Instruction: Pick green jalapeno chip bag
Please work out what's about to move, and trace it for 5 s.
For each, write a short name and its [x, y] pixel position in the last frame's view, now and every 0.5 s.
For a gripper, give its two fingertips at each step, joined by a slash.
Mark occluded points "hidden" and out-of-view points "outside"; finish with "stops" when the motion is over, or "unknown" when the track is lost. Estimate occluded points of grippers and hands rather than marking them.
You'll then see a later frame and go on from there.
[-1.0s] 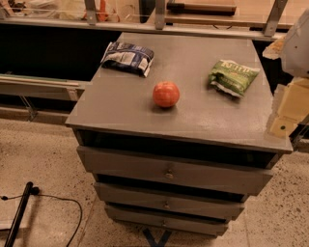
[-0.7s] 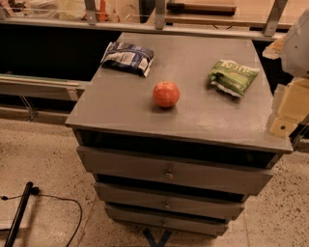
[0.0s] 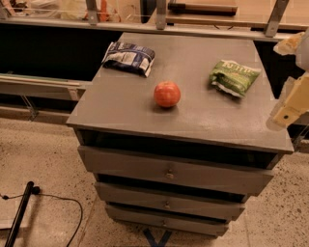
robot gripper with yellow fingers: [272, 127]/[275, 49] [269, 120]/[283, 51] [268, 117]/[297, 54] [266, 115]/[307, 58] [260, 111]/[307, 64] [249, 100]/[303, 66] [239, 94]/[293, 69] [228, 96]/[275, 73] [221, 96]/[261, 74] [224, 93]/[252, 76] [226, 89]/[243, 78]

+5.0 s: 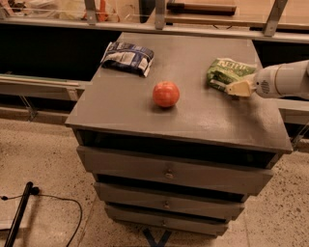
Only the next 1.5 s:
green jalapeno chip bag: [231, 76] [228, 62] [226, 49] [224, 40]
robot gripper with yellow fingers: [226, 89]/[243, 78] [227, 76]/[242, 63] [227, 62]/[241, 49] [228, 53]/[240, 40]

